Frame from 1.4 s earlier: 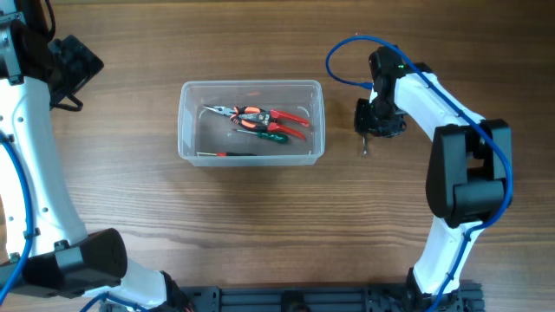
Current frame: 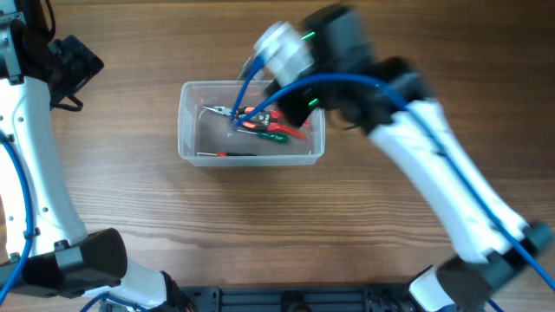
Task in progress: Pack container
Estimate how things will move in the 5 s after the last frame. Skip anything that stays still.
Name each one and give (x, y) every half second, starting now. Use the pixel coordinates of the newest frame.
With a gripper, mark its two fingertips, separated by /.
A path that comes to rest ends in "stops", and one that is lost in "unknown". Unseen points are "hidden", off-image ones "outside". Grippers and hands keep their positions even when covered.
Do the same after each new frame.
robot's right gripper: (266, 93)/(266, 93) (251, 129)/(251, 129) (239, 136)/(239, 136) (237, 148)/(239, 133) (259, 76)/(277, 51) (303, 54)/outside (303, 111)/(348, 47) (448, 121)/(531, 93) (392, 172)/(447, 153) (369, 189)/(413, 169) (364, 193)/(405, 174)

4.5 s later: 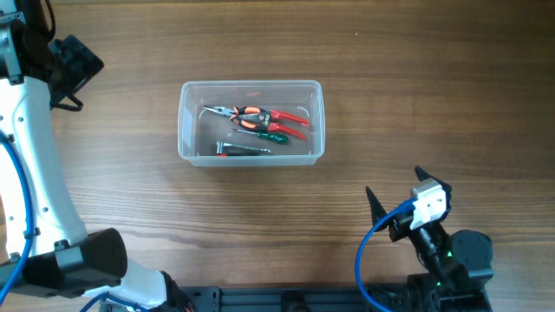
robot's left gripper: (40, 106)/(84, 70) (40, 106)/(84, 70) (40, 106)/(84, 70) (71, 111)/(120, 80) (69, 104)/(112, 70) (105, 178)/(142, 152) (108, 189)/(144, 164) stops

